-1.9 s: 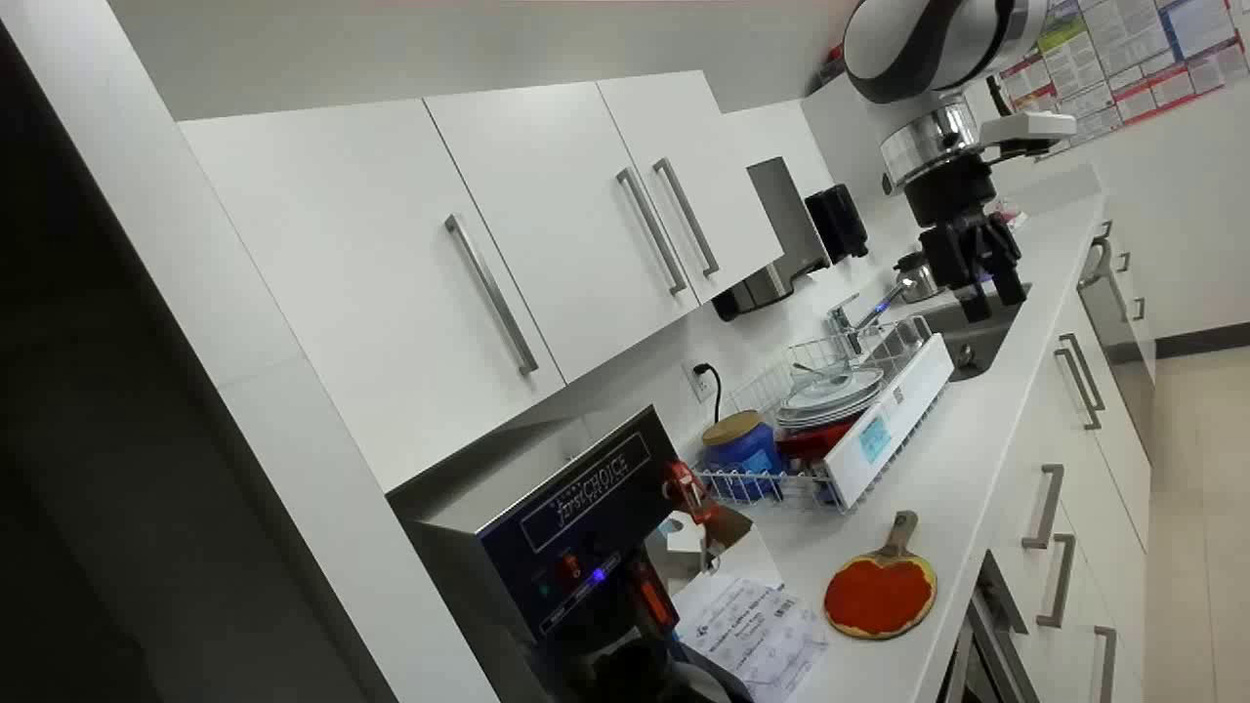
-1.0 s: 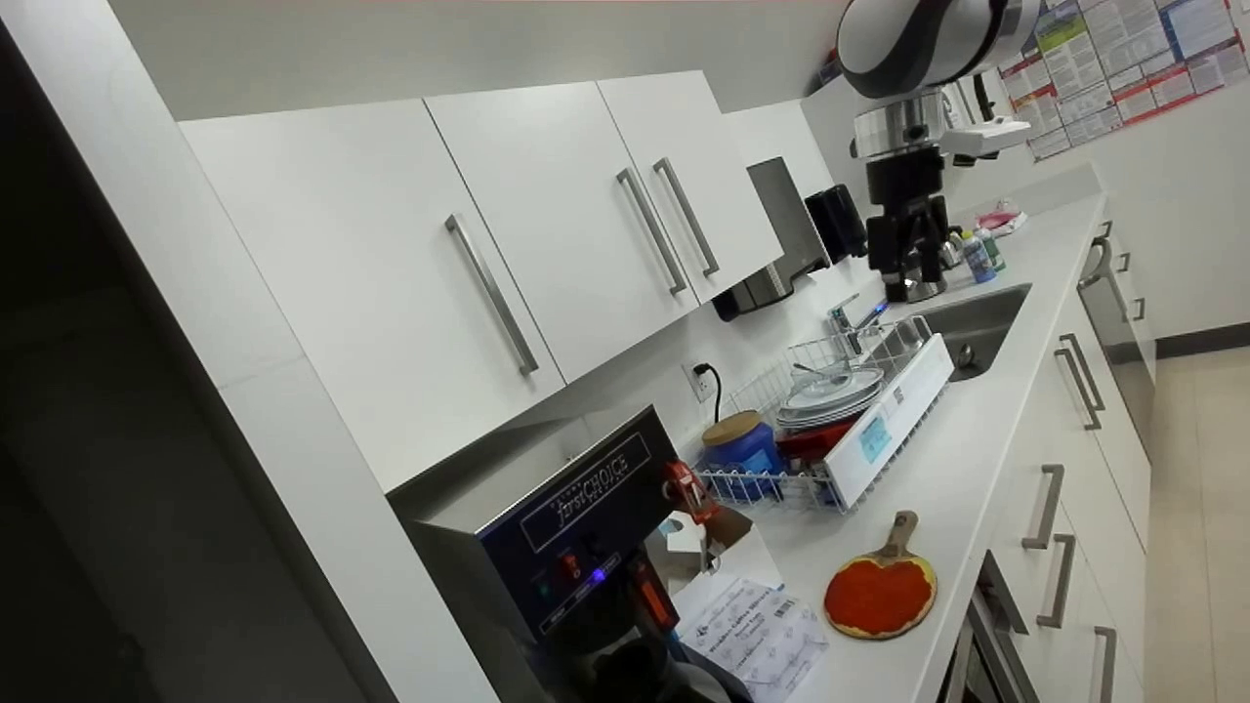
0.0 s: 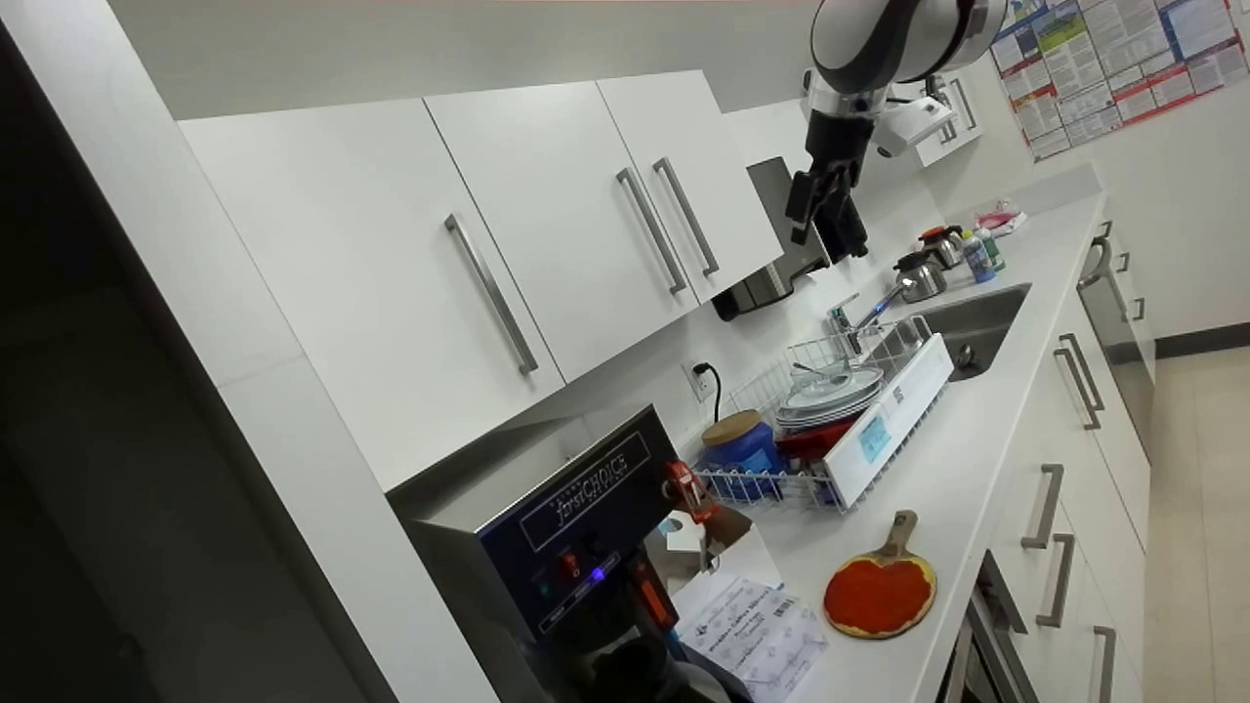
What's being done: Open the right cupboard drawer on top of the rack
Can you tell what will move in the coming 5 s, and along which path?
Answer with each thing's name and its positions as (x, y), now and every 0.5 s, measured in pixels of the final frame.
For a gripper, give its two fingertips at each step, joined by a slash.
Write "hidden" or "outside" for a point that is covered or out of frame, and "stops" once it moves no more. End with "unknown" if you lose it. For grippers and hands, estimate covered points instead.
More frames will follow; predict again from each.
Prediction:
gripper: (828, 219)/(799, 241) (769, 206)/(734, 224) (731, 180)/(695, 194) (734, 187)/(702, 203) (734, 206)/(704, 224) (735, 207)/(706, 226) (736, 211)/(706, 229) (730, 217)/(700, 236) (723, 221)/(694, 241) (704, 237)/(687, 248) (698, 241)/(693, 245)

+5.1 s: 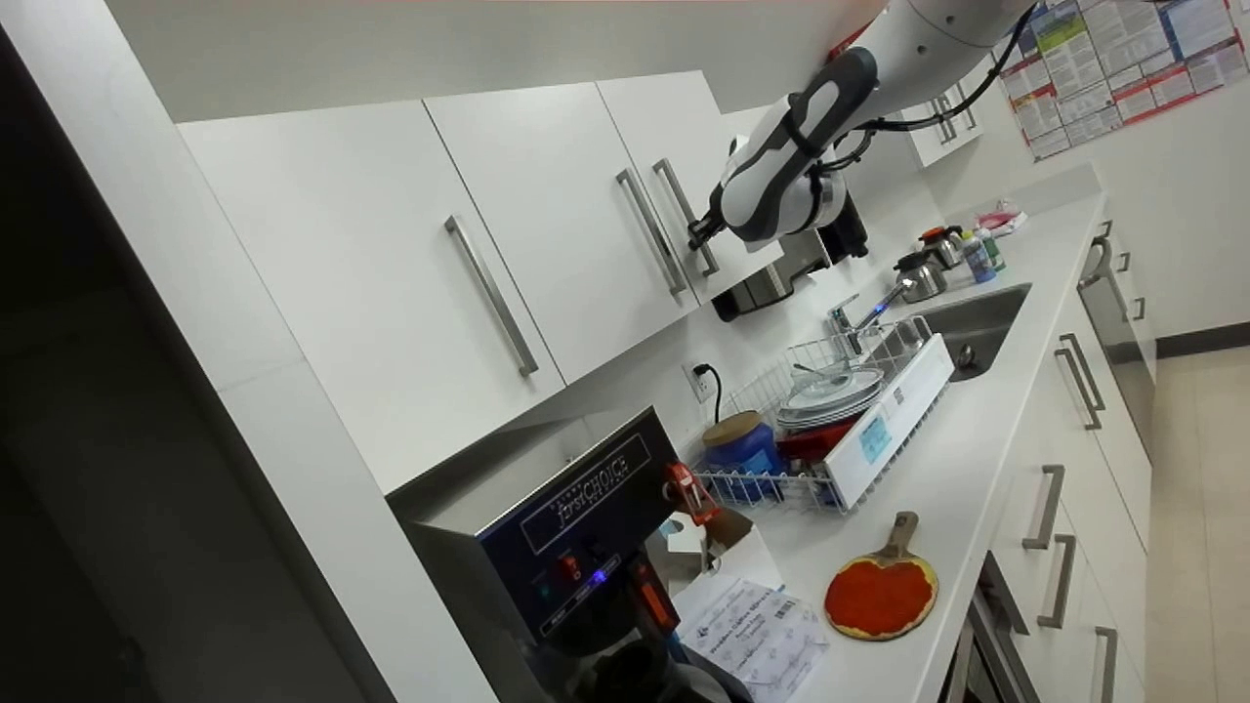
white cupboard door with metal handle: (693, 178) (696, 175) (701, 170) (715, 164) (729, 158) (735, 153) (740, 149) (747, 145) (753, 140) (760, 137) (770, 132)
gripper: (698, 241)/(693, 244) (702, 239)/(697, 242) (716, 232)/(711, 234) (737, 221)/(732, 223) (757, 211)/(752, 213) (768, 206)/(764, 208) (776, 202)/(772, 204) (789, 196)/(785, 197) (794, 193)/(790, 194) (808, 168)/(799, 167) (802, 137)/(788, 119)

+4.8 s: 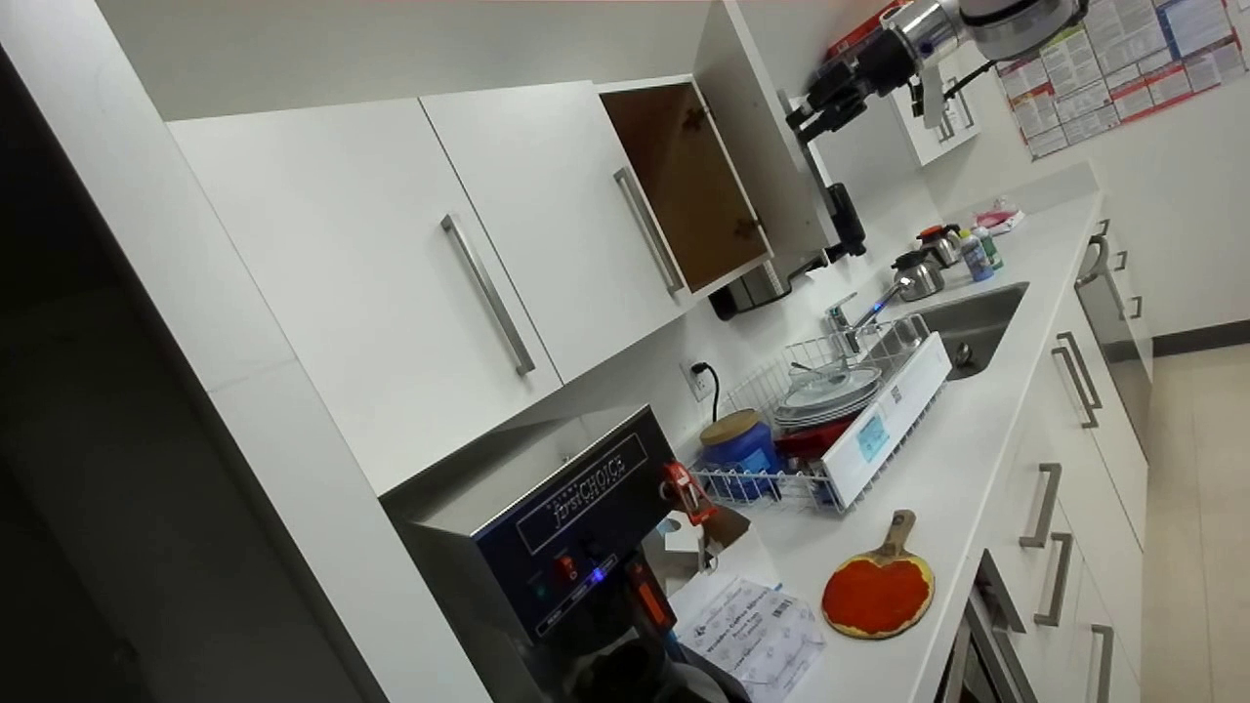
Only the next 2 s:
white cupboard door with metal handle: (764, 135) (778, 129) (799, 121) (814, 115) (814, 115)
gripper: (799, 141)/(789, 127) (808, 136)/(787, 125) (826, 154)/(798, 160) (854, 185)/(824, 208) (882, 199)/(852, 230)

